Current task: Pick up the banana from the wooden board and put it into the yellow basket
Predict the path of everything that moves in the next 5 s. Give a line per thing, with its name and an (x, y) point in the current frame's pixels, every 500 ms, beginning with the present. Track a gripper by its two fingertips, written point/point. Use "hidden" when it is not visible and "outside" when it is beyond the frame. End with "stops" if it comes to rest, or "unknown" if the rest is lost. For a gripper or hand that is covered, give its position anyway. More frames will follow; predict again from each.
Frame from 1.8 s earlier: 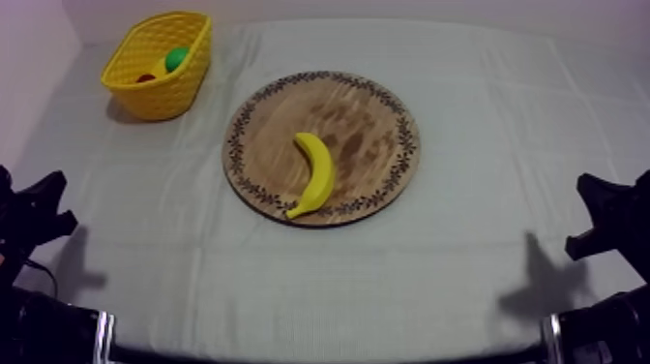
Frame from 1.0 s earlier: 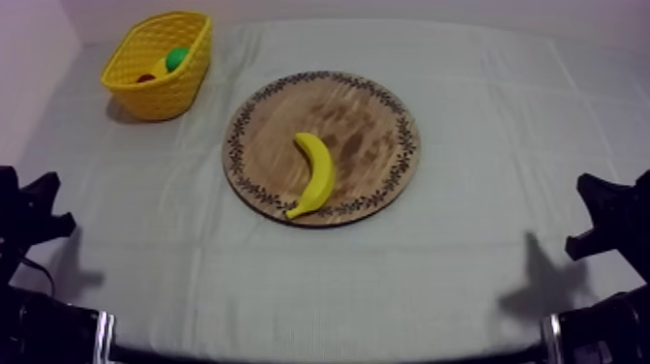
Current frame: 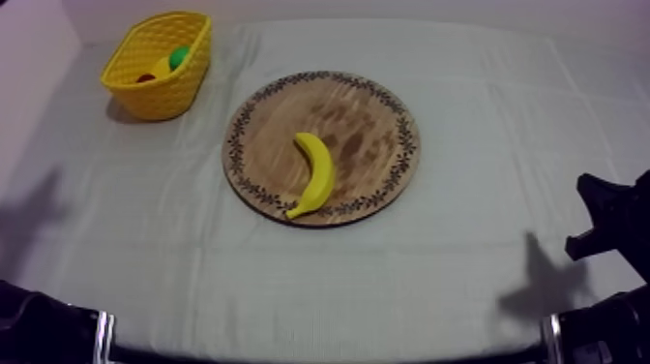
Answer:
robot's left gripper: (9, 1)/(9, 1) outside outside outside outside (284, 39)/(284, 39) (289, 79)/(289, 79) (267, 101)/(302, 108) (249, 112)/(316, 124) (262, 132)/(327, 142) (277, 145)/(336, 153)

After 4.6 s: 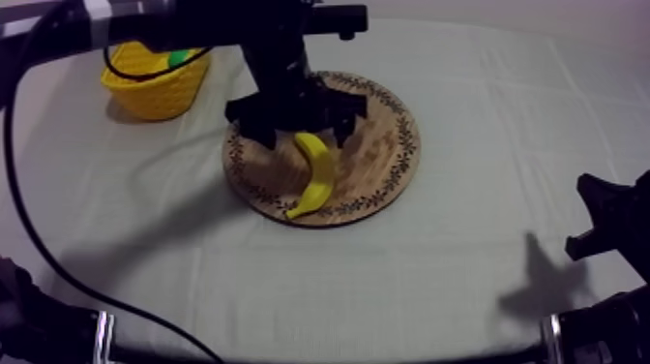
yellow banana: (316, 175) (316, 175) (316, 175) (314, 170) (312, 162) (287, 134) (212, 89) (144, 34) (142, 39) (141, 44) (142, 50)
robot's left gripper: (267, 131)/(332, 139) (278, 152)/(337, 160) (289, 156)/(345, 166) (298, 159)/(334, 166) (305, 157)/(329, 163) (285, 119)/(311, 122) (211, 72)/(239, 71) (134, 4)/outside outside (137, 30)/(157, 27) (139, 39)/(158, 36)

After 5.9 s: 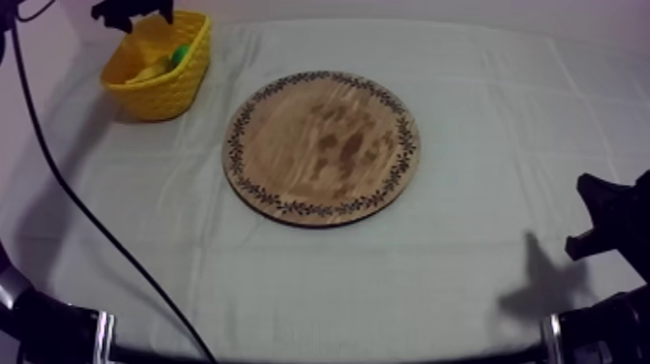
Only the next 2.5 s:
robot's left gripper: (126, 29)/(169, 23) outside outside outside (36, 149)/(36, 149) (54, 174)/(54, 174)

